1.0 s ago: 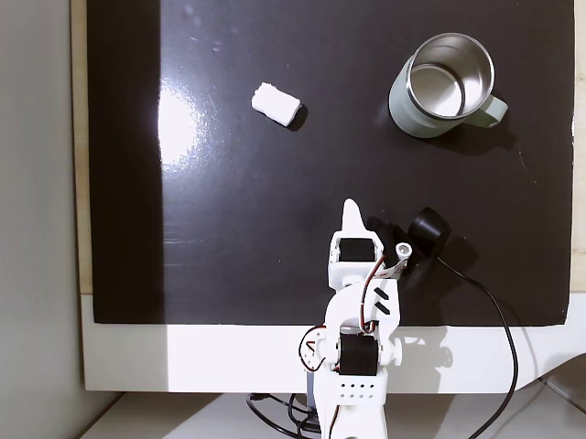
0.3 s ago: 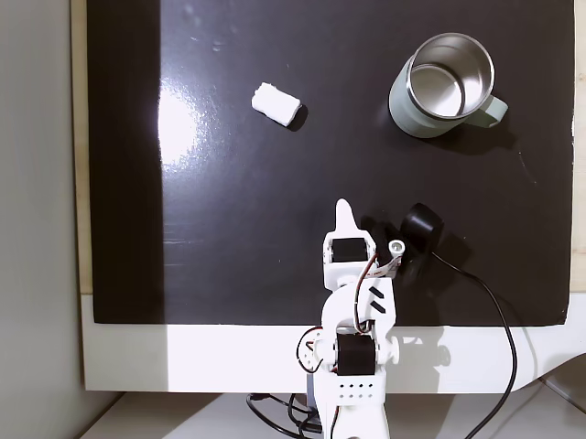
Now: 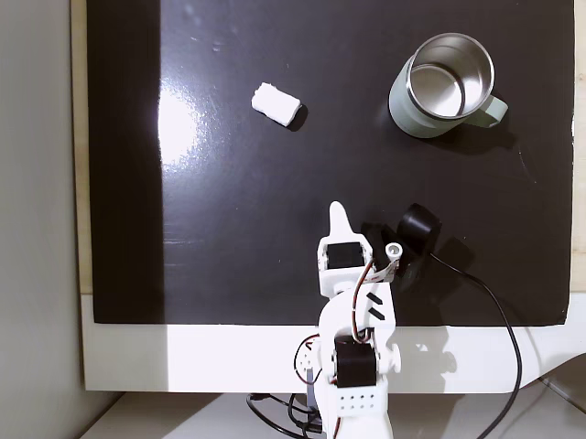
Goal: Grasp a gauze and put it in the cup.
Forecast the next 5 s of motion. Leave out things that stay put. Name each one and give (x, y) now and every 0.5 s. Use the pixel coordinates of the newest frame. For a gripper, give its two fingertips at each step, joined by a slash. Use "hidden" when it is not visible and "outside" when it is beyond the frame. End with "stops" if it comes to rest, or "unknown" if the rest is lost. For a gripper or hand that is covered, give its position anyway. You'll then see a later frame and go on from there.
white gauze roll: (276, 104) (276, 104) (276, 104) (276, 104) hidden hidden hidden hidden hidden (433, 79) (465, 76)
gripper: (339, 203)/(339, 203) (330, 165)/(330, 165) (299, 132)/(309, 115) (276, 120)/(291, 94) (277, 115)/(292, 87) (270, 115)/(284, 88) (269, 115)/(272, 109) (272, 101)/(276, 94) (335, 94)/(340, 87) (444, 88)/(452, 81) (459, 83)/(467, 77)

